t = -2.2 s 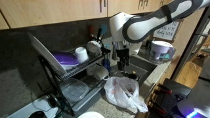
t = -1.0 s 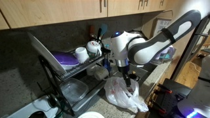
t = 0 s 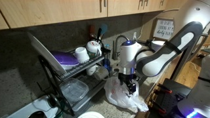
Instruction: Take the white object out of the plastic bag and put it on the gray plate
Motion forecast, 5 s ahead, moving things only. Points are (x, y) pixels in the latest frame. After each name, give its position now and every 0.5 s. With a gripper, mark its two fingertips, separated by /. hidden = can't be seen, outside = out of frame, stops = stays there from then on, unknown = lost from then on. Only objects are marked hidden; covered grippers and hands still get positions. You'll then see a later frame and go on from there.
gripper: (122, 85)/(130, 93) (123, 89)/(134, 96) (129, 92)/(139, 98) (130, 98)/(136, 102) (123, 96)/(128, 100) (123, 95)/(128, 99) (123, 94)/(127, 98) (121, 99)/(125, 102) (121, 99)/(124, 102) (122, 99)/(122, 99) (122, 99)/(123, 100)

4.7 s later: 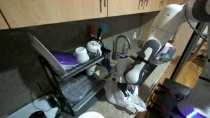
white plastic bag: (123, 94) (125, 94) (126, 94) stops
gripper: (122, 99)/(122, 100) (122, 99)/(125, 102) (126, 101)/(129, 105) (127, 102)/(127, 102) (125, 97)/(126, 99) (127, 99)/(127, 99) (126, 99)/(126, 99) (126, 94)/(126, 95) (129, 96)/(129, 96) (125, 97)/(126, 98) (124, 97)/(125, 98)

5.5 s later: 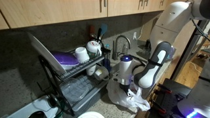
gripper: (122, 96)/(124, 99) (122, 97)/(124, 99) (123, 97)/(125, 99) (125, 98)/(127, 100) (126, 99)/(126, 100) (125, 98)/(125, 98) (125, 94)/(125, 94) (127, 93)/(128, 93) (127, 99)/(127, 99) (126, 100)/(129, 102) (127, 101)/(129, 102)

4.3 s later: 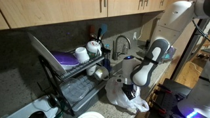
gripper: (127, 100)/(128, 102) (126, 99)/(129, 103) (128, 101)/(128, 101) (128, 100)/(128, 100) (127, 96)/(127, 96) (130, 97)/(130, 97) (133, 102)/(133, 102) (140, 104)/(141, 104) (138, 101)/(138, 102) (133, 100)/(133, 100) (130, 99)/(133, 103)

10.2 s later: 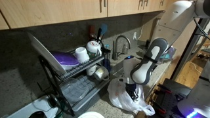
gripper: (131, 100)/(133, 102) (132, 101)/(132, 102) (132, 101)/(134, 103) (131, 98)/(137, 105) (133, 101)/(138, 106) (134, 101)/(137, 105) (135, 104)/(135, 104) (134, 103)/(135, 103) (131, 99)/(131, 99) (129, 97)/(130, 97) (129, 100)/(129, 100)

